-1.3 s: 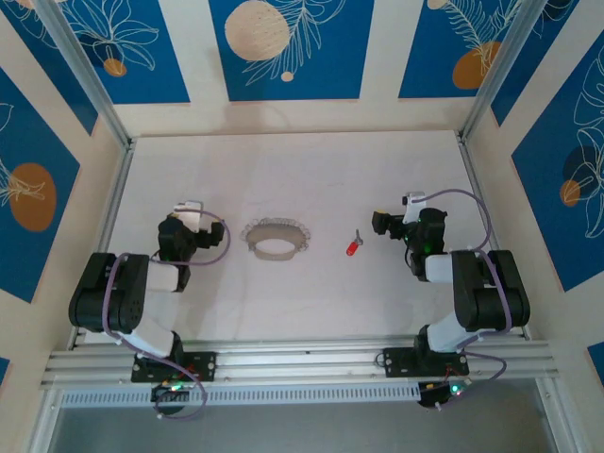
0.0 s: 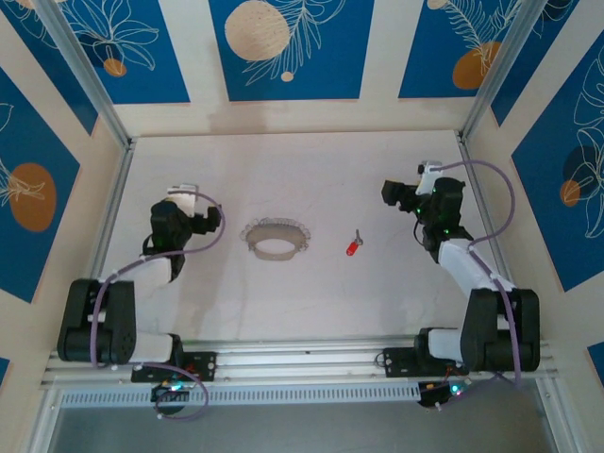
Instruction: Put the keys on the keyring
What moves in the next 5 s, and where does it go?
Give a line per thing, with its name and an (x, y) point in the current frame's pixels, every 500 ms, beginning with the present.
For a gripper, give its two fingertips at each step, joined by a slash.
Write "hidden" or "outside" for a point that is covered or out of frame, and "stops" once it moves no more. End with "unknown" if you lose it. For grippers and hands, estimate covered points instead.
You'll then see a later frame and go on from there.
robot's left gripper: (181, 200)/(214, 204) (185, 199)/(216, 194) (229, 231)/(258, 229) (242, 242)/(269, 238) (245, 243)/(272, 239) (247, 235)/(273, 229) (241, 230)/(268, 223) stops
robot's right gripper: (389, 182)/(416, 183) (341, 213)/(362, 212) (310, 246)/(326, 248) (293, 246)/(309, 248) (286, 226)/(300, 228) (290, 245)/(301, 244) (285, 243)/(294, 240) (289, 240)/(295, 237) (293, 232)/(294, 232) stops

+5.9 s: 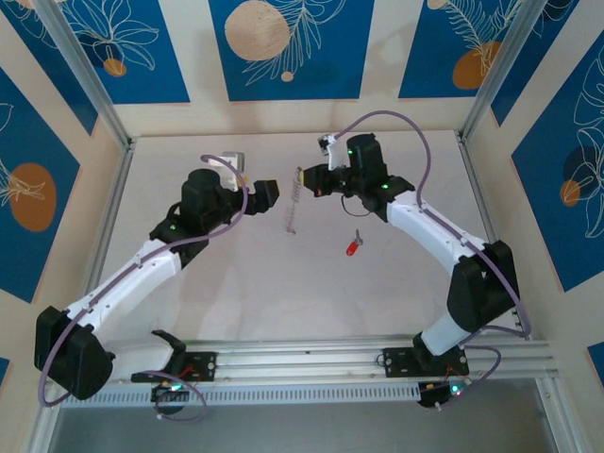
large metal keyring with small clips: (293, 200) (298, 217) (298, 219) (297, 221) (296, 223) (292, 226) (288, 230) (275, 227) (268, 237) (265, 251) (287, 231)
robot's left gripper: (248, 180)/(276, 183) (269, 184)/(286, 190) (286, 187)/(295, 192) (299, 189)/(304, 191) (302, 193)/(305, 196) (292, 198)/(297, 201) (283, 198)/(291, 201) (274, 196)/(284, 199) stops
robot's right gripper: (300, 176)/(301, 176) (308, 189)/(308, 189) (308, 192)/(308, 192) (302, 195)/(302, 195) (305, 194)/(305, 194) (307, 192)/(307, 192) (302, 198)/(302, 198) (279, 200)/(279, 200) (289, 223)/(290, 223) (294, 240)/(295, 240) (289, 214)/(289, 214)

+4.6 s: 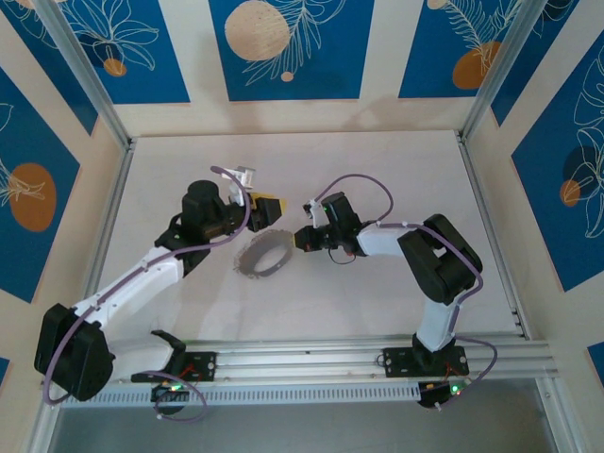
large metal keyring with small clips: (264, 254) (293, 225) (292, 219) (292, 216) (292, 214) (290, 212) (292, 211) (298, 208) (307, 197) stops
robot's left gripper: (274, 199)/(285, 202) (275, 200)/(285, 202) (277, 188)/(283, 191) (284, 185)/(288, 188) (286, 184)/(290, 186) (290, 182)/(291, 183) (291, 184)/(291, 184) (294, 181)/(294, 181) (300, 163)/(300, 163) (307, 169)/(307, 169) (309, 169)/(309, 169)
robot's right gripper: (294, 240)/(294, 240) (289, 205)/(289, 205) (294, 188)/(294, 187) (294, 186)/(294, 185) (295, 184)/(295, 183) (295, 183)/(295, 183) (294, 182)/(295, 182) (316, 171)/(319, 167) (325, 173)/(328, 168) (323, 171)/(325, 164) (318, 170)/(319, 164)

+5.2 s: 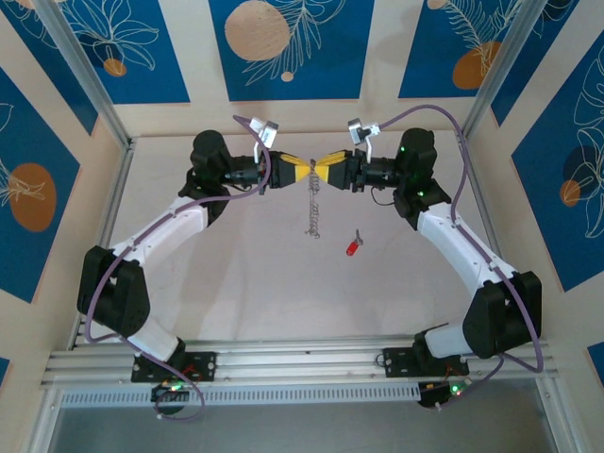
large metal keyring with small clips: (313, 198) (307, 199) (306, 197) (306, 191) (305, 186) (302, 185) (297, 184) (298, 186) (298, 187) (310, 191) (308, 191)
robot's left gripper: (309, 169)/(309, 169) (309, 168)/(309, 168) (301, 157)/(302, 161) (286, 155)/(288, 161) (289, 149)/(290, 154) (291, 144)/(290, 147) (293, 145)/(292, 147) (296, 149)/(296, 150) (302, 155)/(302, 155) (307, 161)/(307, 161) (308, 160)/(308, 160)
robot's right gripper: (315, 169)/(316, 165) (313, 167)/(313, 167) (313, 164)/(313, 164) (313, 154)/(313, 154) (304, 151)/(304, 151) (302, 151)/(302, 151) (302, 151)/(302, 151) (303, 150)/(303, 149) (303, 149)/(303, 149) (325, 148)/(326, 145) (324, 165)/(326, 158)

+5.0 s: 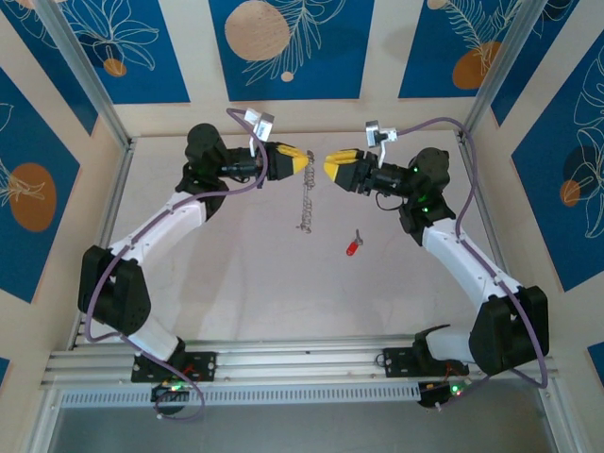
robot's left gripper: (308, 160)/(308, 160) (308, 165)/(308, 165) (308, 164)/(308, 164) (298, 153)/(299, 160) (291, 147)/(292, 154) (298, 148)/(297, 153) (304, 150)/(303, 154) (306, 151)/(306, 151) (310, 155)/(310, 155) (309, 159)/(309, 159) (310, 164)/(310, 164)
robot's right gripper: (324, 165)/(326, 159) (314, 168)/(315, 163) (309, 163)/(310, 161) (314, 157)/(314, 157) (317, 151)/(317, 151) (310, 151)/(310, 151) (310, 150)/(310, 150) (310, 149)/(310, 149) (324, 149)/(325, 144) (333, 157)/(335, 152) (319, 165)/(320, 159)

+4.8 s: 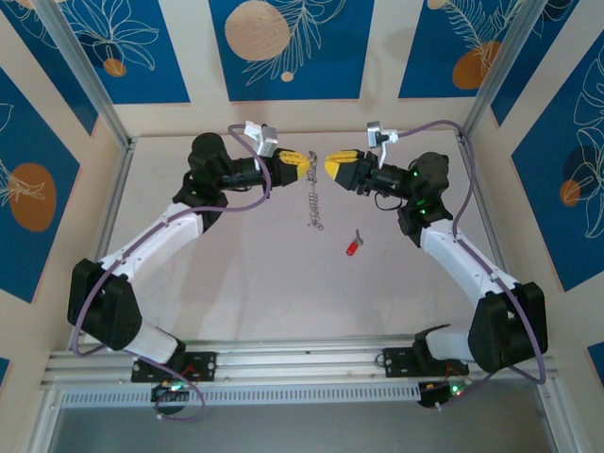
robot's left gripper: (310, 163)/(310, 164) (310, 164)/(310, 164) (311, 161)/(311, 161) (312, 160)/(312, 162) (297, 147)/(302, 158) (307, 156)/(309, 163) (308, 156)/(308, 162) (312, 158)/(312, 162) (313, 159)/(313, 159) (317, 164)/(316, 164) (315, 166)/(315, 166)
robot's right gripper: (325, 163)/(326, 158) (316, 166)/(317, 161) (315, 164)/(315, 160) (313, 162)/(313, 161) (316, 162)/(316, 162) (317, 159)/(317, 159) (317, 158)/(317, 158) (316, 158)/(316, 158) (315, 158)/(315, 158) (335, 158)/(337, 150) (329, 166)/(330, 160)

